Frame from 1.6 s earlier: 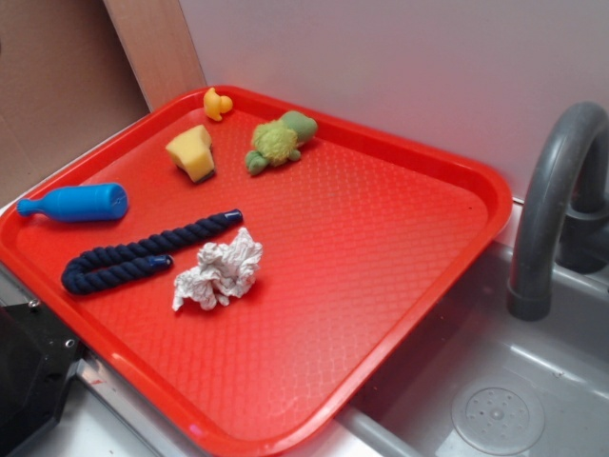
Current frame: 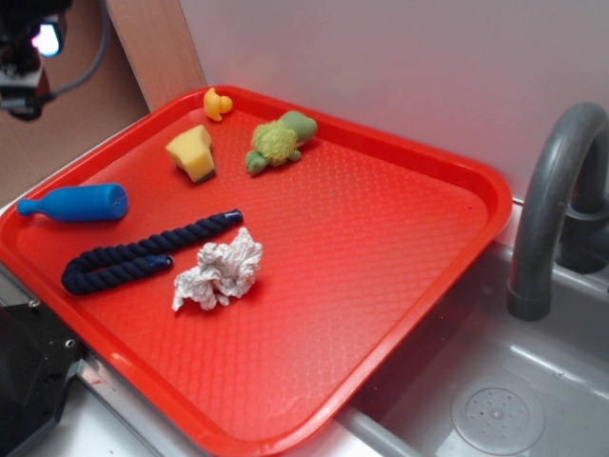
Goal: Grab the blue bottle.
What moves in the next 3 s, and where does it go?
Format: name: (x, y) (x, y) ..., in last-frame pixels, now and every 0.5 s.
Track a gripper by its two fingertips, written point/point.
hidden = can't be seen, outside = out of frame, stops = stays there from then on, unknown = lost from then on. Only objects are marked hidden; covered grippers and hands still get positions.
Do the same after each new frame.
blue plastic bottle: (79, 204) (79, 204) (79, 204) (79, 205) (83, 181) (95, 119) (109, 85)
black robot gripper: (27, 112)/(44, 57) (53, 178)/(68, 124) (70, 221)/(82, 169) (73, 230)/(83, 182) (90, 206)/(81, 162) (128, 133)/(78, 95) (150, 89)/(84, 60)

